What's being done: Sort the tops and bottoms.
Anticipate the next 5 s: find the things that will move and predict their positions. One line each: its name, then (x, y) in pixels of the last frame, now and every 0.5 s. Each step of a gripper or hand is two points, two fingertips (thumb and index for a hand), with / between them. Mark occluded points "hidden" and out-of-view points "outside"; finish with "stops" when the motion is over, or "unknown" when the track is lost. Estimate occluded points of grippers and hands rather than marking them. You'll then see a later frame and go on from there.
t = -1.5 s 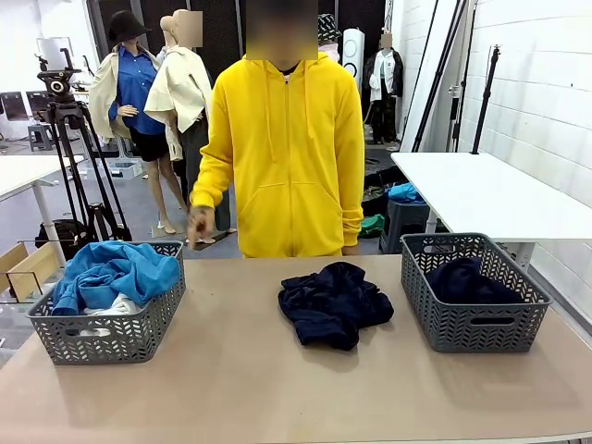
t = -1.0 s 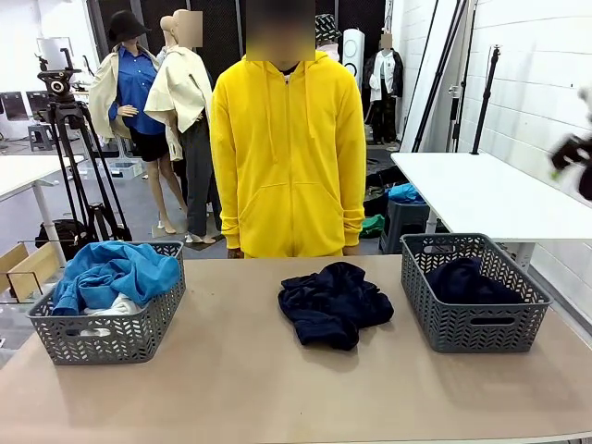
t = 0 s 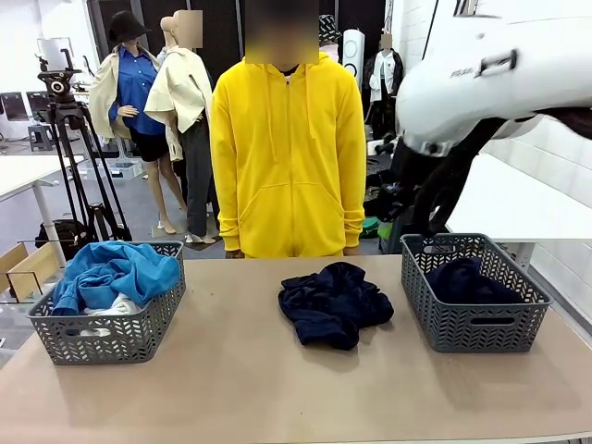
dark navy garment: (335, 303) (335, 303) (335, 303) (335, 303) (335, 303) (335, 304) (335, 304) (335, 304) (335, 292) (337, 240) (339, 188)
right gripper: (383, 238)/(415, 243) (373, 255)/(406, 256) (363, 272)/(396, 269) (354, 288)/(387, 284) (344, 302)/(374, 301) (335, 311)/(364, 310) (342, 310)/(355, 309) (345, 302)/(351, 302) (340, 261)/(347, 263) (339, 183)/(346, 184) (339, 104)/(345, 105)

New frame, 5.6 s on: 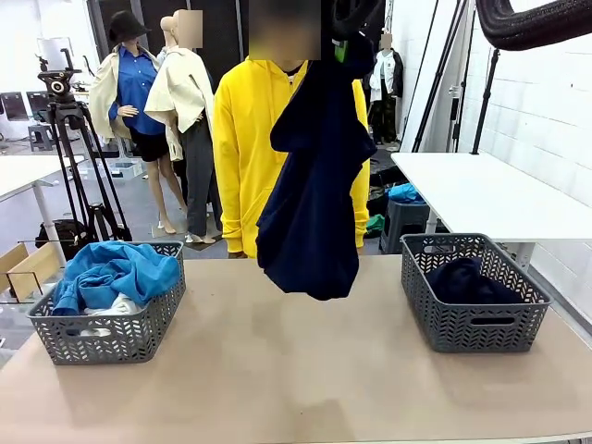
dark navy garment: (315, 178) (335, 159) (336, 159) (336, 159) (331, 163) (359, 161) (475, 149) (491, 178) (483, 218) (475, 258) (475, 265)
right gripper: (339, 61)/(346, 62) (339, 56)/(346, 57) (339, 56)/(346, 57) (339, 56)/(346, 57) (339, 56)/(346, 57) (401, 43)/(407, 43) (479, 39)/(485, 39) (488, 96)/(494, 97) (479, 169)/(485, 170) (471, 241)/(476, 243) (462, 275)/(477, 276)
hand on the right: (350, 262)/(356, 271) (422, 221)/(438, 219) (425, 211)/(443, 210) (428, 201)/(447, 201) (431, 195)/(452, 196) (434, 194)/(453, 195) (435, 193)/(454, 194) (435, 192)/(454, 193) stops

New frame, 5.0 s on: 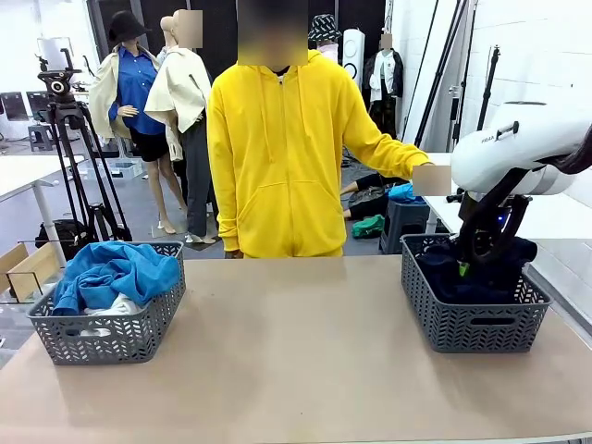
left gripper: outside outside outside outside (5, 68)/(0, 91) (31, 153)/(0, 174) (41, 190)/(7, 207) (52, 196)/(18, 212) (152, 200)/(117, 206) (237, 210)/(204, 205) (241, 223)/(207, 216)
right gripper: (462, 275)/(477, 276) (454, 259)/(486, 262) (454, 225)/(487, 226) (435, 199)/(467, 201) (384, 201)/(415, 203) (374, 213)/(405, 214) stops
hand on the right: (430, 193)/(450, 193) (429, 195)/(449, 195) (430, 196)/(450, 196) (430, 196)/(450, 196) (430, 197)/(450, 197) (430, 197)/(450, 197) (428, 200)/(447, 203) (407, 222)/(422, 223) (361, 256)/(371, 262) (345, 261)/(351, 270) (344, 261)/(351, 270)

